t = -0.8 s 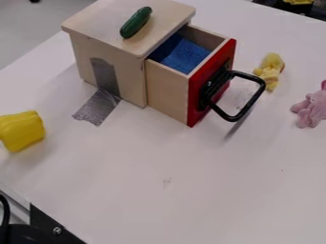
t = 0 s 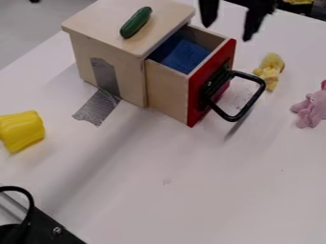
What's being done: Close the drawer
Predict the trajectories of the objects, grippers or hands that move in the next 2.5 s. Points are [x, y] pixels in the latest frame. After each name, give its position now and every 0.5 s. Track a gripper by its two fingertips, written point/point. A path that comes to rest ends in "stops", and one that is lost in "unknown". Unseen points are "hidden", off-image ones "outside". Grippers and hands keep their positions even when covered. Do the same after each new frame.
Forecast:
wooden drawer with red front: [190, 75] [190, 75] [190, 75] [189, 75] [170, 66] [151, 57]
black robot gripper: [207, 27]/[246, 41] [224, 68]/[260, 87] [226, 98]/[256, 116] [233, 114]/[248, 124] [216, 105]/[226, 111] [196, 93]/[206, 99]

